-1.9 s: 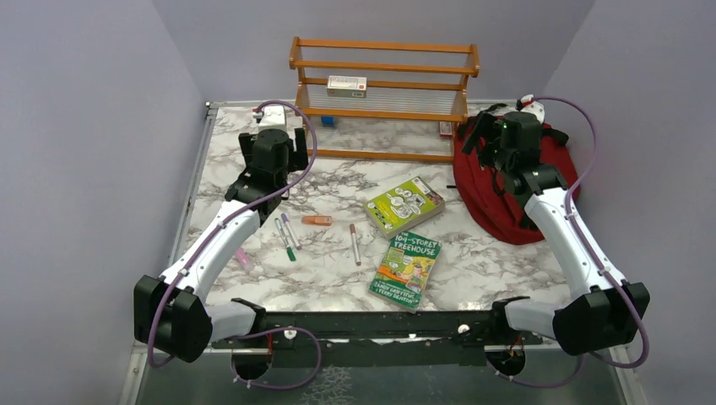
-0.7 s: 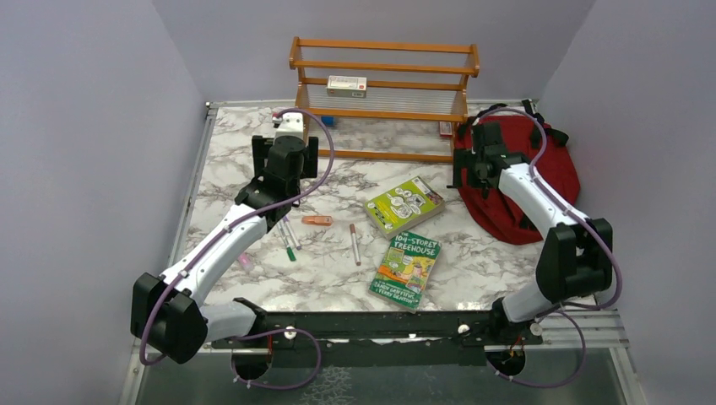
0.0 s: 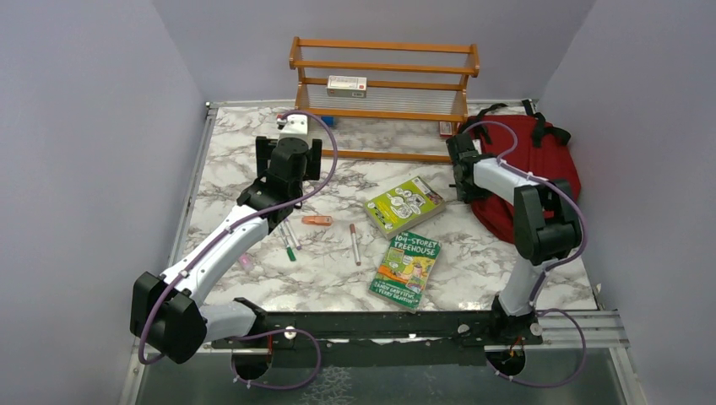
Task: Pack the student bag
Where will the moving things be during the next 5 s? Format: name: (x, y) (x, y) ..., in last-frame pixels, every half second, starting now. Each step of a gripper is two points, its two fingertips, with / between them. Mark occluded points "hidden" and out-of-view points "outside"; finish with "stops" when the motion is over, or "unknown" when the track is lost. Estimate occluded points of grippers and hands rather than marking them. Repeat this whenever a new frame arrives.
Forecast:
red backpack: (520, 177) (513, 174) (489, 171) (447, 169) (404, 166) (359, 193) (375, 201) (401, 222) (407, 226) (412, 230) (414, 232)
robot's left gripper: (271, 156)/(307, 158) (273, 157)/(309, 159) (273, 156)/(309, 159) (295, 154)/(330, 156) (289, 158)/(325, 158) (280, 160)/(316, 158) (289, 165)/(324, 165) (317, 165)/(349, 170) (346, 167)/(374, 176) (343, 186)/(371, 187) (347, 208)/(375, 207)
robot's right gripper: (472, 198)/(487, 196) (494, 167)/(495, 167) (522, 141)/(522, 141) (469, 117)/(469, 117) (417, 125)/(417, 125) (363, 164)/(363, 164) (419, 186)/(424, 187) (448, 202)/(469, 208) (450, 196)/(476, 201) (460, 183)/(484, 192) (449, 190)/(468, 199)

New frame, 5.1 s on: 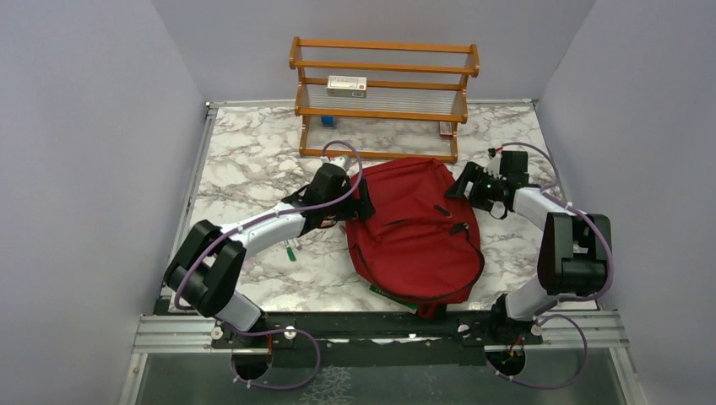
red backpack: (414, 232) (417, 232) (408, 207) (384, 212) (381, 228) stops
robot's left gripper: (347, 212)/(375, 211) (368, 209)/(369, 209) (368, 164)/(368, 164) (359, 168)/(360, 168) (347, 162)/(369, 171) (388, 200)/(398, 226) (404, 212)/(405, 234) (414, 236)/(412, 251) (419, 240)/(419, 248) (418, 238)/(418, 238) (406, 242)/(406, 242)
robot's right gripper: (447, 194)/(465, 202) (451, 200)/(451, 200) (462, 179)/(463, 179) (444, 222)/(445, 223) (442, 230)/(443, 231) (438, 216)/(438, 216) stops

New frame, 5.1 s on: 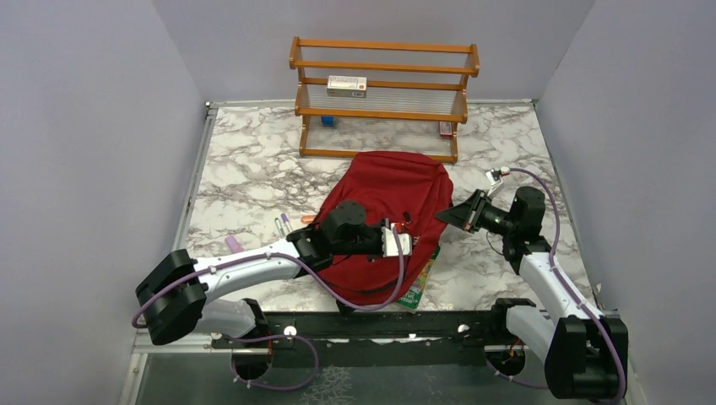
robot's left gripper: (406, 243)/(406, 243) (406, 236)/(407, 247) (411, 244)/(411, 256) (409, 244)/(409, 254) (409, 244)/(409, 247) (405, 246)/(405, 246) (396, 254)/(396, 254) (404, 249)/(404, 262) (410, 251)/(409, 263) (418, 253)/(417, 265) (418, 263)/(418, 264)

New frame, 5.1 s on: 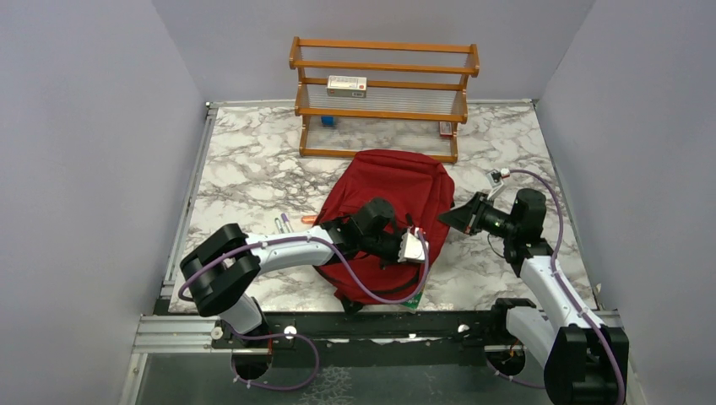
red backpack: (385, 227) (387, 226) (391, 222) (392, 218) (392, 217) (391, 218) (390, 218) (392, 217) (396, 214) stops
robot's left gripper: (417, 264)/(417, 264) (408, 257)/(408, 257) (392, 254)/(392, 254) (378, 244)/(378, 244) (385, 247)/(385, 247) (393, 250)/(393, 250) (403, 252)/(403, 252) (396, 253)/(396, 253) (374, 243)/(374, 243) (365, 239)/(365, 239) (349, 229)/(349, 229)
robot's right gripper: (440, 215)/(440, 215) (448, 212)/(448, 212) (451, 204)/(451, 205) (453, 198)/(455, 199) (457, 188)/(470, 192) (436, 219)/(447, 230) (419, 243)/(426, 250) (430, 231)/(430, 231) (442, 221)/(442, 221) (462, 217)/(462, 217) (469, 216)/(470, 216)

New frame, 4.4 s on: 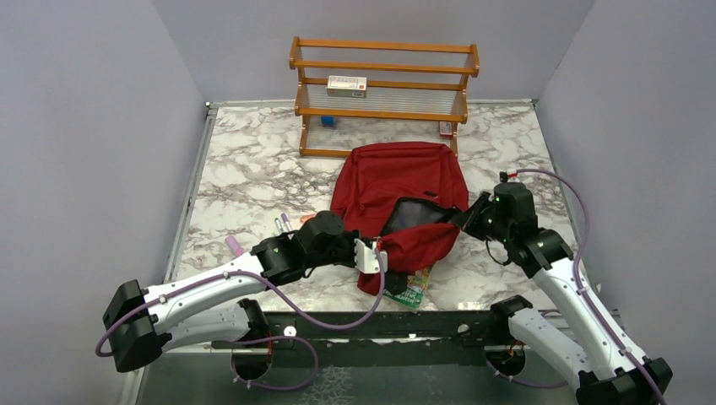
red backpack: (399, 213) (400, 213) (401, 213) (402, 213) (402, 213) (402, 213) (402, 213) (404, 214) (405, 214) (408, 221) (408, 227)
robot's left gripper: (367, 241)/(367, 241) (355, 235)/(355, 235) (343, 217)/(343, 217) (360, 215)/(360, 215) (364, 214)/(364, 214) (366, 215)/(366, 215) (364, 211)/(364, 211) (349, 198)/(349, 198) (340, 186)/(340, 186) (330, 185)/(330, 185) (322, 166)/(336, 174)
robot's right gripper: (458, 219)/(458, 219) (468, 218)/(468, 218) (474, 217)/(474, 217) (447, 198)/(463, 195) (390, 217)/(398, 202) (368, 236)/(374, 217) (373, 230)/(373, 230) (384, 236)/(384, 235) (390, 238)/(390, 238) (400, 244)/(400, 243) (395, 256)/(400, 249)

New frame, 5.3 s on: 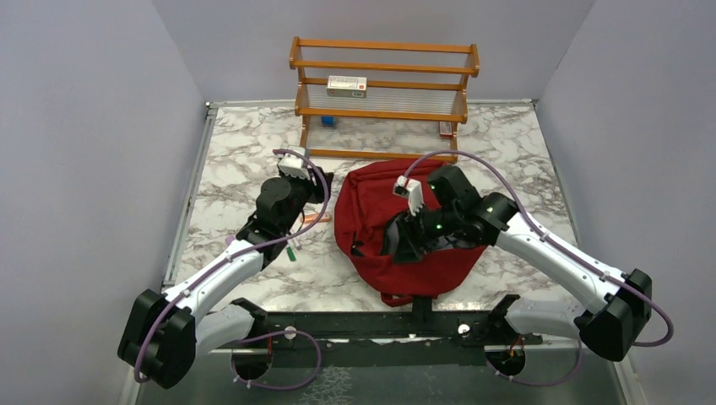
red backpack: (408, 229) (408, 229) (408, 229) (408, 229) (411, 228) (419, 226) stops
robot's left gripper: (314, 169)/(333, 173) (315, 184)/(334, 186) (311, 183)/(331, 184) (311, 182)/(330, 184) (323, 184)/(341, 188) (338, 179)/(356, 190) (360, 190)/(376, 199) (371, 202)/(386, 208) (380, 207)/(387, 210) (386, 208)/(386, 208) (365, 196)/(365, 196)
robot's right gripper: (394, 259)/(402, 249) (393, 209)/(407, 198) (378, 231)/(401, 232) (384, 244)/(396, 246) (402, 203)/(402, 203) (419, 174)/(420, 174) (419, 189)/(419, 189) stops

